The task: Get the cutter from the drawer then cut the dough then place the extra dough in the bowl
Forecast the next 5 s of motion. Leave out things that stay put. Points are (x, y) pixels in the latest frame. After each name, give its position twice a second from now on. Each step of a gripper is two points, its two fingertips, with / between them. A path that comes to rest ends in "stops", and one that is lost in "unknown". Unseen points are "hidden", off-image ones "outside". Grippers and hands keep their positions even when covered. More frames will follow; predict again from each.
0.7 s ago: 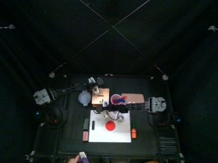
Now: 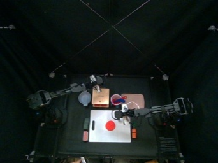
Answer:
round metal cutter: (120, 118) (120, 119) (119, 119) (116, 121) (111, 124) stops
robot's left gripper: (104, 82)/(106, 87) (108, 96)/(109, 101) (104, 101)/(105, 107) (103, 103)/(104, 109) (102, 103)/(103, 108) (102, 103)/(103, 108) (102, 103)/(103, 108) (105, 115)/(105, 121) (108, 119)/(108, 127) stops
robot's right gripper: (119, 117)/(118, 116) (121, 122)/(119, 115) (119, 119)/(119, 116) (113, 122)/(113, 119) (110, 125)/(110, 122) (110, 125)/(110, 122) (109, 127)/(109, 121) (116, 129)/(114, 122) (116, 127)/(115, 121) (113, 128)/(113, 122) (112, 128)/(111, 122)

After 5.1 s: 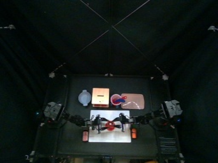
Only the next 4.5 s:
round metal cutter: (110, 125) (110, 125) (110, 125) (110, 125) (110, 126) (110, 128) (109, 130) (111, 128) stops
red dough: (110, 126) (110, 126) (110, 126) (110, 126) (110, 126) (109, 129) (109, 130) (110, 129) stops
robot's left gripper: (109, 119)/(109, 127) (109, 120)/(109, 127) (108, 121)/(108, 126) (107, 123)/(107, 128) (107, 127)/(107, 132) (107, 128)/(106, 133) (108, 124)/(107, 131) (105, 122)/(104, 129) (106, 124)/(106, 129) (106, 125)/(106, 130)
robot's right gripper: (112, 127)/(112, 121) (112, 127)/(112, 121) (112, 126)/(112, 123) (113, 128)/(113, 125) (114, 130)/(114, 128) (113, 132)/(113, 130) (113, 132)/(113, 129) (113, 131)/(112, 126) (111, 130)/(110, 124) (111, 128)/(109, 122)

